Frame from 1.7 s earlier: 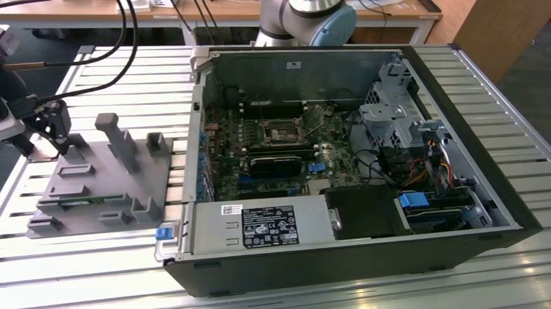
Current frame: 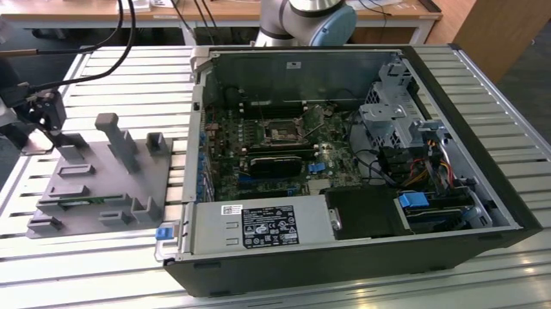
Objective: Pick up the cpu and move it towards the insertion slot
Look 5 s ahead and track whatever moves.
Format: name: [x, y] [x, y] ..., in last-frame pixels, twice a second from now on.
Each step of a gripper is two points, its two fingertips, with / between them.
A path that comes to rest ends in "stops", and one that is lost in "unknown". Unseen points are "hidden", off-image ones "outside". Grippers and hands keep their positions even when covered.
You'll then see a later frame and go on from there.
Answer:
silver square CPU: [36, 142] [34, 140] [32, 138] [30, 136] [29, 134] [28, 133] [26, 131] [25, 130] [24, 129] stops
gripper: [57, 143]/[27, 144] [55, 140]/[24, 142] [53, 137]/[22, 139] [51, 135]/[20, 137] [50, 133]/[18, 135] [49, 132]/[17, 133] [48, 131]/[16, 132] [46, 129]/[14, 131] [45, 128]/[13, 130] stops

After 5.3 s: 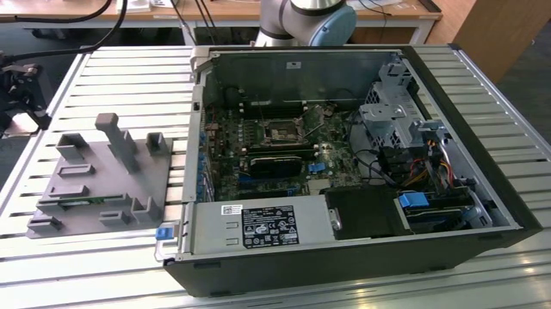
silver square CPU: [21, 125] [20, 124] [19, 123] [17, 121] [16, 120] [13, 118] [11, 114] [8, 111] [6, 108] [3, 105] [1, 102]
gripper: [43, 125]/[10, 127] [42, 124]/[9, 125] [41, 122]/[8, 124] [40, 121]/[7, 123] [39, 120]/[6, 122] [37, 118]/[4, 120] [35, 115]/[1, 117] [32, 111]/outside [28, 107]/outside [26, 105]/outside [24, 102]/outside

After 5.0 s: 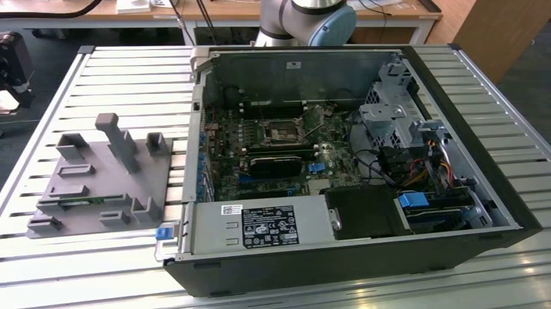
silver square CPU: [1, 102] [0, 99] [0, 97] [0, 94] [0, 90] hidden hidden hidden hidden hidden hidden
gripper: [24, 102]/outside [22, 100]/outside [20, 97]/outside [17, 94]/outside [14, 90]/outside [9, 84]/outside [4, 77]/outside [4, 75]/outside [9, 75]/outside [14, 75]/outside [21, 75]/outside

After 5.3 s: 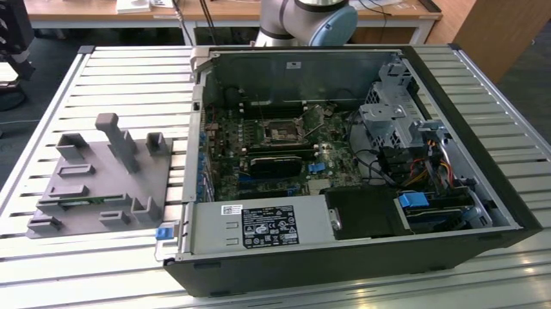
silver square CPU: [3, 76] [8, 75] [12, 75] [17, 75] [22, 75] [26, 74] [31, 74] [35, 74] [39, 74] [43, 74] [47, 74]
gripper: [25, 75]/outside [30, 75]/outside [35, 74]/outside [44, 74]/[6, 75] [47, 74]/[9, 75] [51, 74]/[13, 75] [55, 74]/[17, 75] [58, 74]/[21, 75] [62, 74]/[25, 75] [67, 74]/[29, 75] [71, 73]/[33, 75]

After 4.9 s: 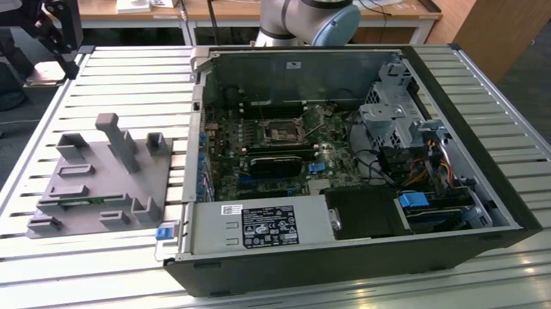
silver square CPU: [47, 74] [51, 74] [55, 73] [59, 73] [63, 73] [68, 73] [72, 73] [76, 72] [80, 72] [84, 72] [88, 72]
gripper: [70, 74]/[32, 75] [74, 73]/[36, 75] [78, 73]/[41, 75] [82, 73]/[45, 74] [86, 73]/[48, 74] [90, 73]/[53, 74] [95, 73]/[58, 74] [99, 73]/[62, 74] [103, 73]/[67, 74] [107, 73]/[70, 74] [110, 73]/[73, 74]

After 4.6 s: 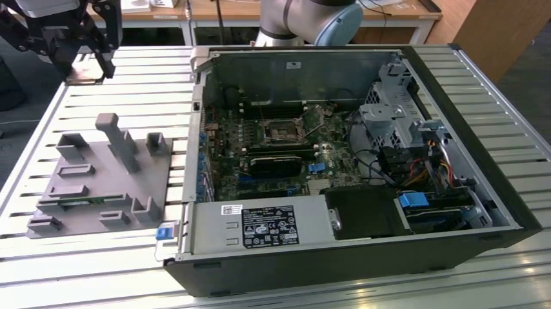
silver square CPU: [85, 72] [88, 72] [92, 72] [96, 72] [103, 72] [109, 71] [116, 71] [122, 71] [128, 71] [135, 71] [141, 70]
gripper: [107, 73]/[71, 74] [110, 73]/[74, 74] [113, 72]/[77, 74] [118, 72]/[82, 74] [123, 72]/[87, 73] [129, 72]/[93, 73] [136, 72]/[101, 73] [144, 72]/[109, 73] [150, 71]/[115, 73] [156, 71]/[121, 72] [162, 71]/[127, 72]

